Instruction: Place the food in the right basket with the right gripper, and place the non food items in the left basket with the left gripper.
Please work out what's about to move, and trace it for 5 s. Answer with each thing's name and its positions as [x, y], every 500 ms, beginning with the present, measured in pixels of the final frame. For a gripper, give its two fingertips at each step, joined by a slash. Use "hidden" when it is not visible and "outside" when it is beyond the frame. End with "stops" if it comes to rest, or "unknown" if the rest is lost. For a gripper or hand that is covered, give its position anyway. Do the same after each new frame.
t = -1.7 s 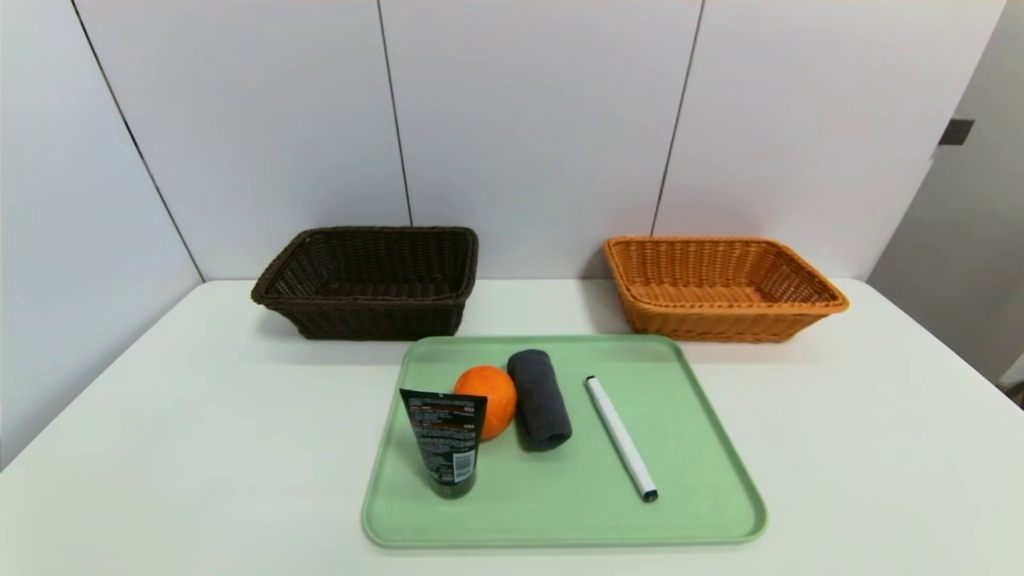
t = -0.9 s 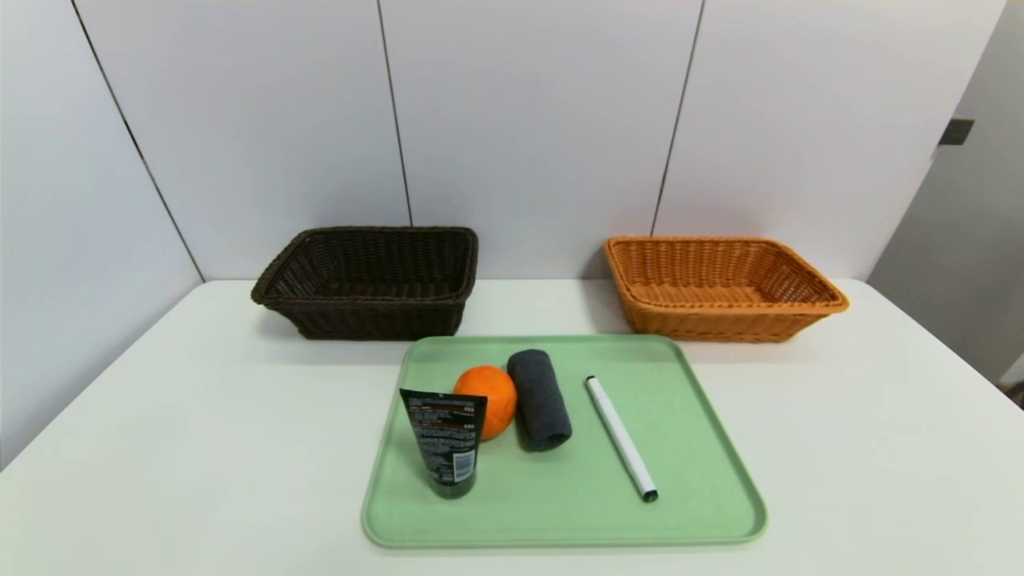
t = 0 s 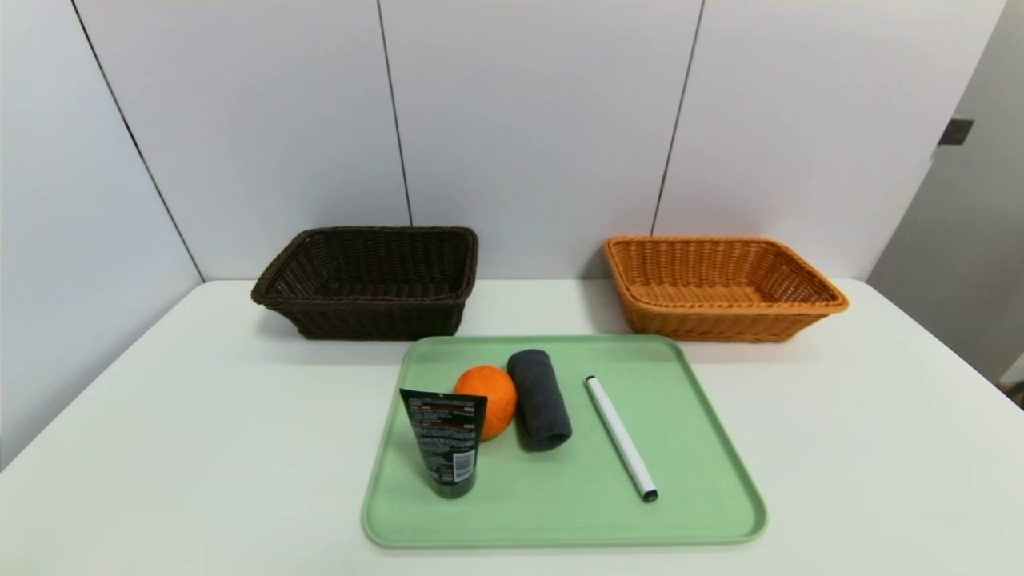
left gripper: outside outside outside [262, 332]/[247, 325] [315, 382]/[281, 359] [368, 433]/[314, 393] [406, 472]/[343, 417] [405, 476]/[357, 413] [404, 480]/[371, 409] [410, 482]/[389, 405] [429, 479]/[411, 402]
right gripper: outside outside outside [846, 258]/[856, 257] [846, 265]/[855, 264] [845, 273]/[855, 270] [849, 278]/[858, 275] [863, 276]/[872, 273] [877, 275]/[887, 271] [888, 277]/[898, 274] [891, 287]/[905, 284]

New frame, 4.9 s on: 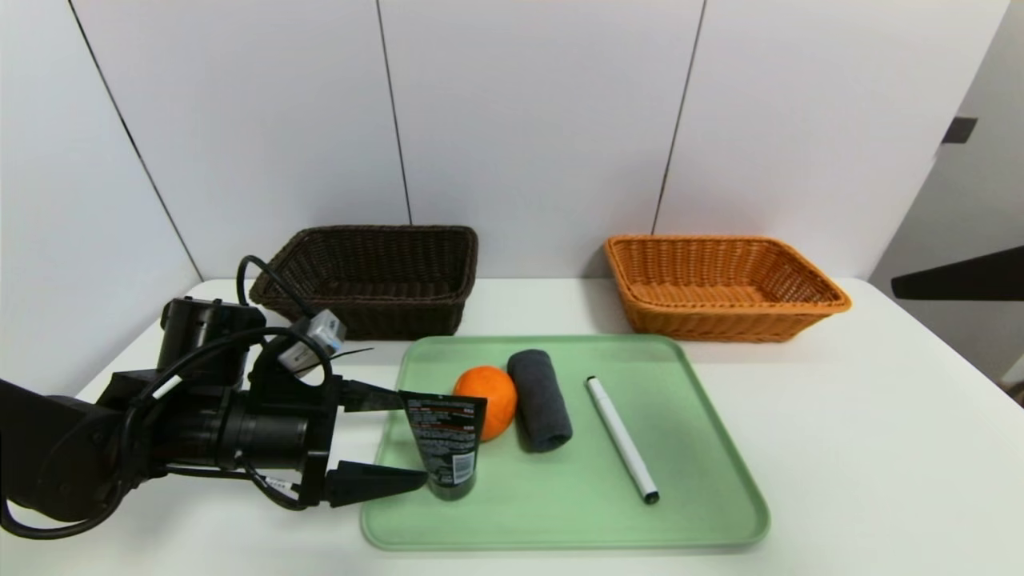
black cosmetic tube: [445, 440] [445, 440] [445, 440] [446, 441] [446, 442] [446, 443] [446, 444] [446, 448] [446, 459] [446, 470] [425, 440]
left gripper: [427, 478]/[410, 402] [437, 485]/[420, 405] [448, 491]/[431, 408] [462, 487]/[445, 404] [473, 487]/[457, 403] [475, 495]/[458, 405] [473, 504]/[457, 408] [484, 518]/[461, 413] [483, 498]/[465, 420] [481, 476]/[469, 428] [461, 428]/[448, 400]
right gripper: [891, 286]/[904, 283] [893, 291]/[908, 287] [895, 295]/[913, 289] [896, 295]/[920, 289] [899, 297]/[930, 288] [902, 303]/[943, 288] [907, 308]/[947, 293] [913, 309]/[950, 293] [922, 312]/[957, 294] [932, 315]/[965, 295] [937, 319]/[969, 298]

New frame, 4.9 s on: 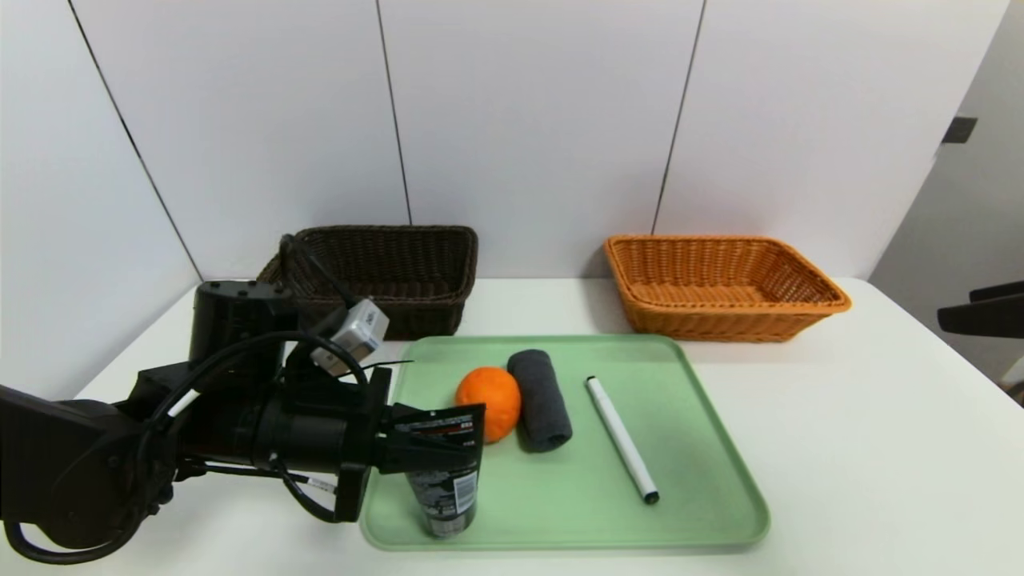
black cosmetic tube: [442, 467] [378, 366] [314, 265] [315, 243] [320, 246] [325, 251] [326, 259] stops
left gripper: [478, 456]/[466, 426] [412, 352]/[400, 330] [345, 248]/[334, 234] [340, 228]/[329, 218] [341, 232]/[330, 222] [347, 234]/[336, 223] [352, 232]/[329, 218] [339, 198]/[303, 181] [352, 234]/[311, 220] [380, 303]/[334, 288] [376, 345]/[324, 325]
right gripper: [938, 318]/[970, 298] [937, 320]/[969, 299] [936, 321]/[968, 301] [935, 322]/[967, 299] [931, 322]/[964, 300] [927, 322]/[961, 301] [926, 320]/[961, 299] [941, 319]/[972, 298] [938, 322]/[971, 301] [893, 319]/[932, 302] [784, 301]/[828, 291]

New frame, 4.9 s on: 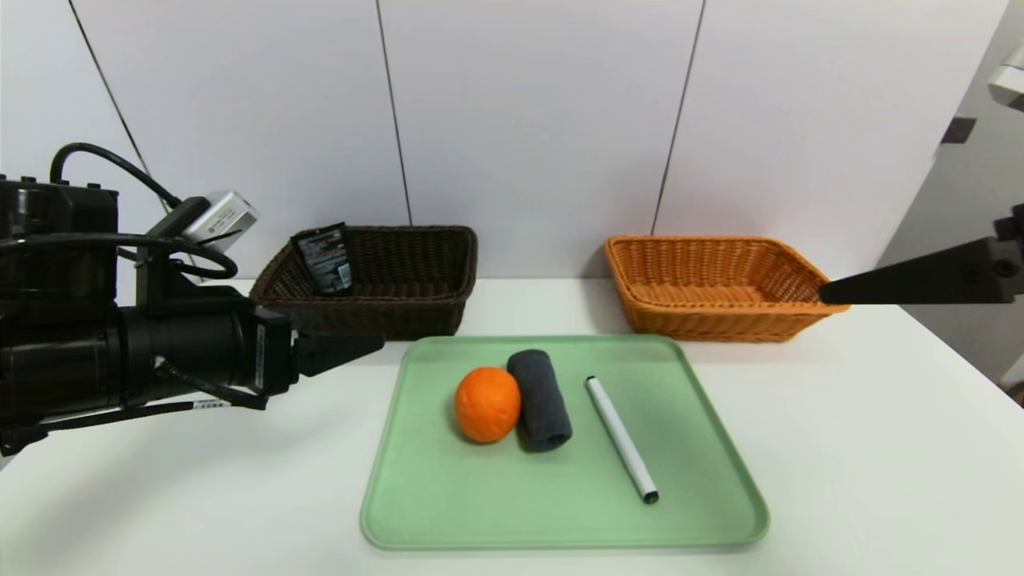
orange fruit: [488, 403] [488, 403] [488, 403] [488, 403] [488, 403] [487, 404] [484, 406] [495, 367] [589, 256] [702, 220] [707, 249]
left gripper: [386, 341]/[336, 323] [349, 355]/[292, 329] [312, 370]/[248, 334] [287, 379]/[218, 337] stops
right gripper: [819, 293]/[864, 285] [688, 323]/[727, 309] [558, 353]/[590, 333] [467, 382]/[496, 356] [455, 411]/[485, 375] [449, 433]/[479, 391] [451, 434]/[480, 394] [467, 390]/[494, 357] [555, 271]/[582, 251] [669, 224]/[694, 209] [676, 240]/[701, 223]

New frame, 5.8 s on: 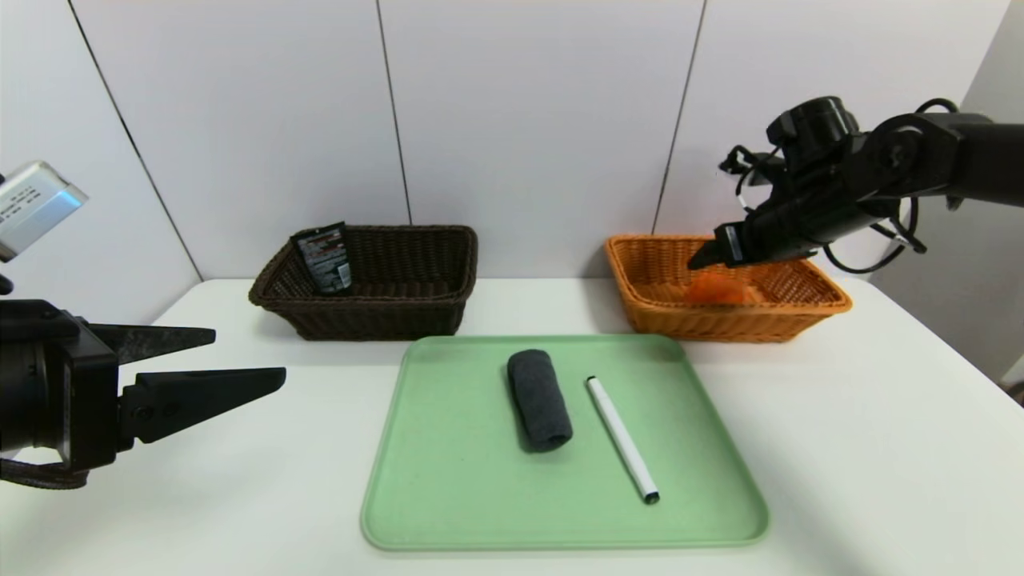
rolled dark grey towel: [539, 398] [539, 398] [539, 398] [539, 398] [539, 398] [540, 398] [541, 398] [538, 396] [535, 393] [519, 374] [448, 293]
left gripper: [286, 374]/[216, 336] [327, 349]/[258, 311] [419, 326]/[352, 297] [519, 340]/[457, 318] [558, 353]/[496, 348] [569, 368]/[504, 371] [574, 386]/[505, 392] [567, 388]/[509, 393] [559, 387]/[512, 390] [538, 369]/[501, 371] [468, 293]/[429, 292]
right gripper: [688, 266]/[712, 245] [752, 221]/[774, 209] [819, 226]/[838, 219] [843, 278]/[868, 271] [856, 305]/[888, 298] [860, 315]/[895, 306] [861, 321]/[899, 311] [866, 324]/[905, 314] [873, 326]/[913, 316] [879, 329]/[920, 320] [882, 337]/[927, 326]

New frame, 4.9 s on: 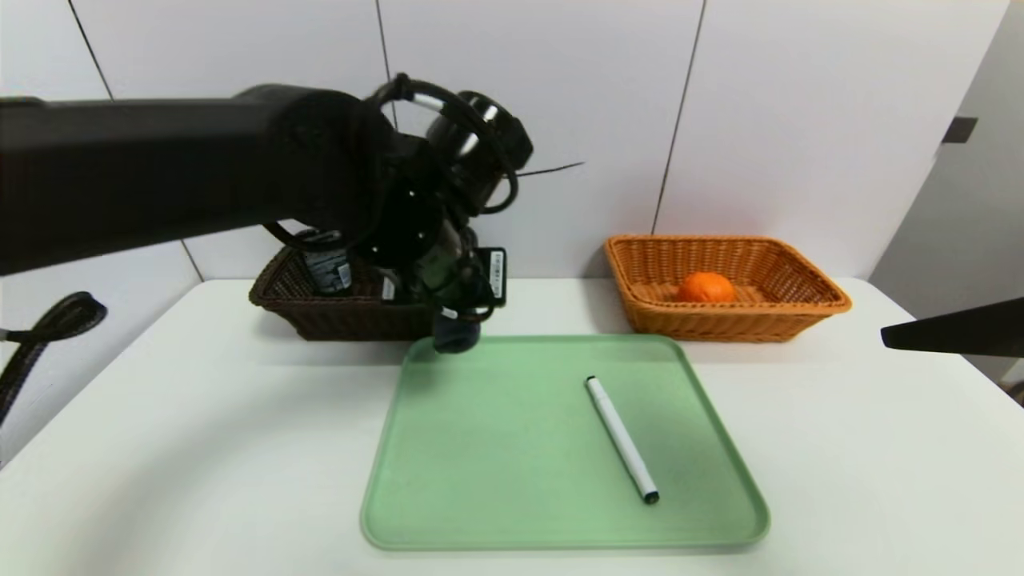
rolled dark grey towel: [458, 301] [386, 239] [382, 231] [393, 258] [393, 287] [397, 288] [401, 289] hidden hidden [403, 290] [403, 290]
left gripper: [478, 299]/[438, 299] [400, 253]/[368, 244] [390, 250]/[363, 234] [404, 263]/[369, 246] [432, 265]/[379, 245] [502, 273]/[444, 259] [573, 281]/[510, 273] [621, 326]/[555, 320] [654, 394]/[587, 389] [653, 427]/[592, 422] [647, 441]/[593, 441]
right gripper: [882, 336]/[926, 325] [883, 343]/[932, 331] [886, 352]/[943, 336] [889, 359]/[957, 340] [890, 359]/[958, 340] [893, 349]/[956, 333] [895, 339]/[954, 325] [894, 343]/[952, 330] [890, 357]/[950, 344] [893, 364]/[955, 351] [893, 370]/[958, 356]

